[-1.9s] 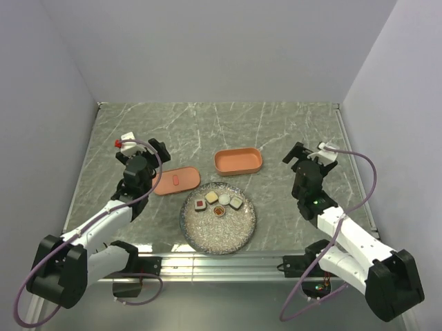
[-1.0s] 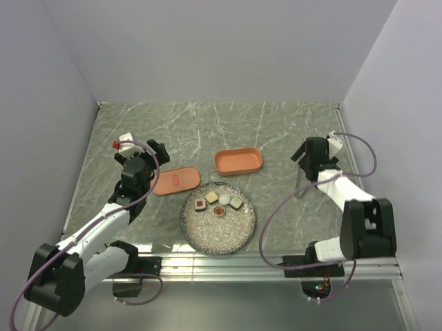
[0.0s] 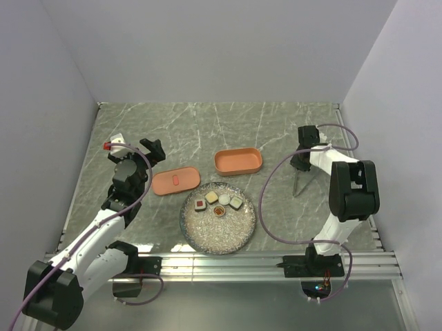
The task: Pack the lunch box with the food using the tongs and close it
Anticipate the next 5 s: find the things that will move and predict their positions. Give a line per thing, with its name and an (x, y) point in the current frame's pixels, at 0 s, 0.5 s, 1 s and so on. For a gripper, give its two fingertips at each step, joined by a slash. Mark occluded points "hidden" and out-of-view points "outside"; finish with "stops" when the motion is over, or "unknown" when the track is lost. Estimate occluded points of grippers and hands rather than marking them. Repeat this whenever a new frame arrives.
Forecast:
metal tongs: (305, 172) (298, 164) (286, 147) (282, 145) stops
robot's right gripper: (295, 166)/(299, 168) (293, 152)/(294, 153) (278, 136)/(279, 136) (273, 136)/(275, 137) (270, 134)/(283, 136) (269, 140)/(288, 149) (270, 146)/(287, 156) (274, 145)/(290, 155) (273, 147)/(291, 155) (271, 149)/(287, 156) (272, 151)/(283, 155)

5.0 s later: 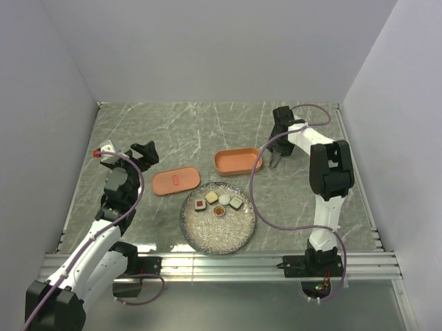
metal tongs: (279, 144) (281, 148) (274, 149) (261, 162) (247, 192) (249, 203) (249, 205) (248, 205) (254, 197) (260, 183) (278, 165)
robot's right gripper: (272, 151)/(283, 155) (277, 155)/(281, 156) (272, 156)/(276, 157) (262, 169)/(267, 170) (245, 198)/(250, 197) (257, 207)/(262, 206) (255, 212)/(260, 211) (254, 212)/(260, 210) (255, 203)/(261, 202) (260, 191)/(266, 190) (274, 170)/(282, 172)

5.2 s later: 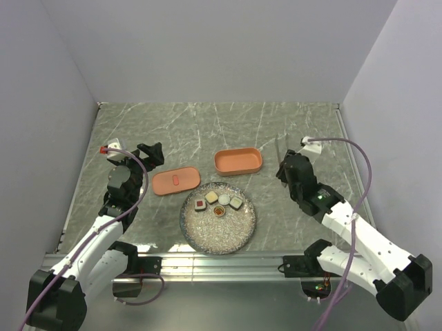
metal tongs: (284, 159) (284, 158) (274, 159) (273, 159) (273, 159) (276, 158) stops
robot's right gripper: (282, 163)/(289, 165) (279, 164)/(286, 165) (273, 169)/(280, 170) (271, 172)/(280, 174) (271, 170)/(281, 173) (275, 172)/(279, 173) (281, 168)/(282, 168) (272, 155)/(292, 161) (265, 161)/(285, 166) (268, 164)/(282, 166) (269, 166)/(281, 168)

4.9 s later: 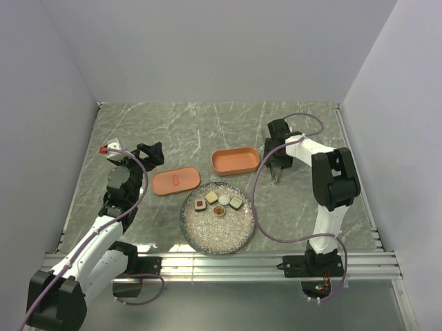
metal tongs: (276, 157) (279, 156) (270, 159) (261, 187) (256, 204) (254, 215) (255, 221) (254, 221) (254, 221) (254, 210) (253, 193)
square sushi roll with pale green centre: (236, 203) (236, 203) (236, 203) (236, 203) (236, 203) (236, 203) (236, 203) (236, 203) (237, 202) (240, 189) (241, 169)
robot's right gripper: (268, 166)/(282, 168) (273, 167)/(284, 168) (268, 169)/(280, 170) (261, 201)/(271, 199) (256, 222)/(265, 220) (257, 230)/(266, 227) (257, 235)/(267, 232) (256, 236)/(266, 233) (257, 235)/(265, 233) (257, 223)/(265, 221) (256, 203)/(264, 201)

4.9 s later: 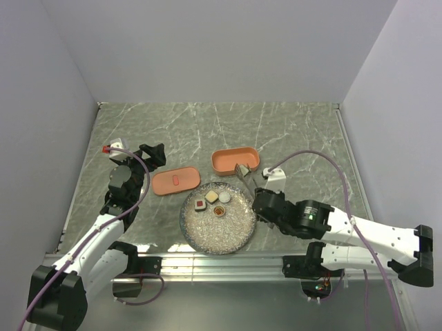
metal tongs: (255, 194) (243, 180) (236, 176) (234, 175) (234, 173) (235, 170) (237, 176) (239, 193) (242, 211) (243, 216) (243, 216)
square sushi roll with pale green centre: (242, 170) (230, 159) (223, 158) (221, 159) (220, 161) stops
robot's right gripper: (256, 205)/(265, 204) (246, 189)/(254, 188) (237, 187)/(244, 185) (234, 185)/(241, 183) (233, 184)/(242, 182) (232, 183)/(242, 180) (236, 185)/(247, 182) (243, 215)/(253, 211) (245, 229)/(255, 226) stops

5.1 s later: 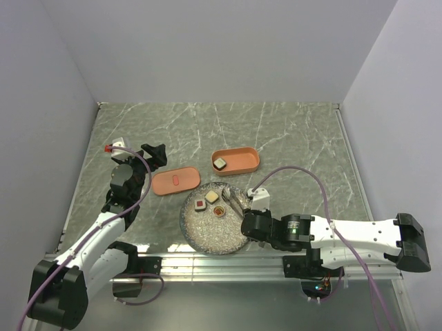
metal tongs: (243, 214) (243, 211) (243, 211) (240, 214) (242, 216) (246, 221) (246, 215) (244, 207) (243, 181) (242, 176) (240, 176)
round white food piece: (226, 194) (225, 198) (225, 198) (226, 197) (228, 197) (229, 199) (232, 192) (229, 183) (231, 159) stops
robot's right gripper: (246, 227)/(252, 225) (245, 220)/(250, 218) (246, 222)/(252, 220) (242, 228)/(251, 224) (243, 230)/(252, 226) (247, 234)/(256, 231) (249, 234)/(256, 231) (246, 219)/(253, 216) (246, 192)/(253, 191) (243, 186)/(250, 184) (241, 186)/(247, 184)

